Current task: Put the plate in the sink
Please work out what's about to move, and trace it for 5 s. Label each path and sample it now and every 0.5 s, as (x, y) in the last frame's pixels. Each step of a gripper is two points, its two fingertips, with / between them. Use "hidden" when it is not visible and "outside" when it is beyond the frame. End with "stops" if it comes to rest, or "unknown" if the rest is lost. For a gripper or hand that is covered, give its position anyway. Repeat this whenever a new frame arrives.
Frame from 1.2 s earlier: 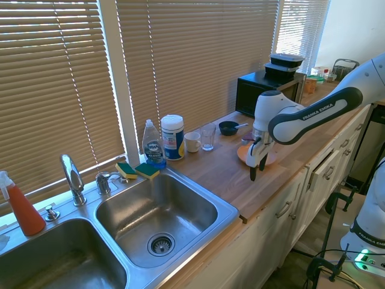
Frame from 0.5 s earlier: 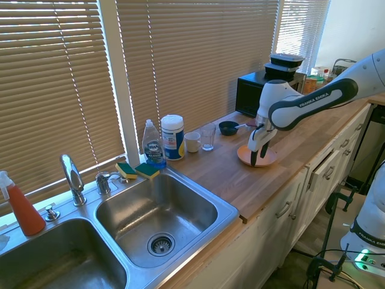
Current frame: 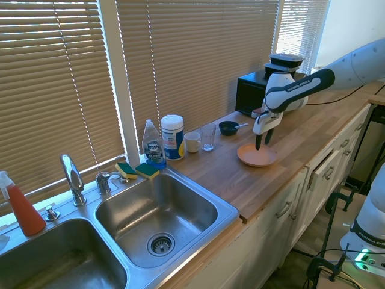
orange plate: (257, 155) (257, 155) (257, 155) (257, 155) (257, 155) (256, 156) (256, 157) (254, 160) (241, 160) (224, 158) (208, 167)
gripper: (265, 145)/(257, 151) (269, 143)/(261, 148) (261, 148)/(256, 153) (260, 149)/(255, 153) (260, 150)/(257, 153) (259, 151)/(258, 152) (258, 153)/(258, 153) (256, 155)/(256, 155) (250, 149)/(250, 149) (228, 153)/(228, 153) (212, 162)/(212, 162)

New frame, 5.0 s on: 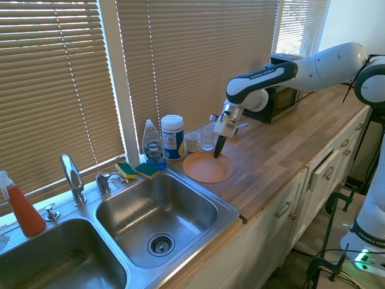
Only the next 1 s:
orange plate: (208, 167) (174, 198) (159, 226)
gripper: (212, 162)/(212, 162) (180, 188)/(180, 188) (167, 216)/(167, 216)

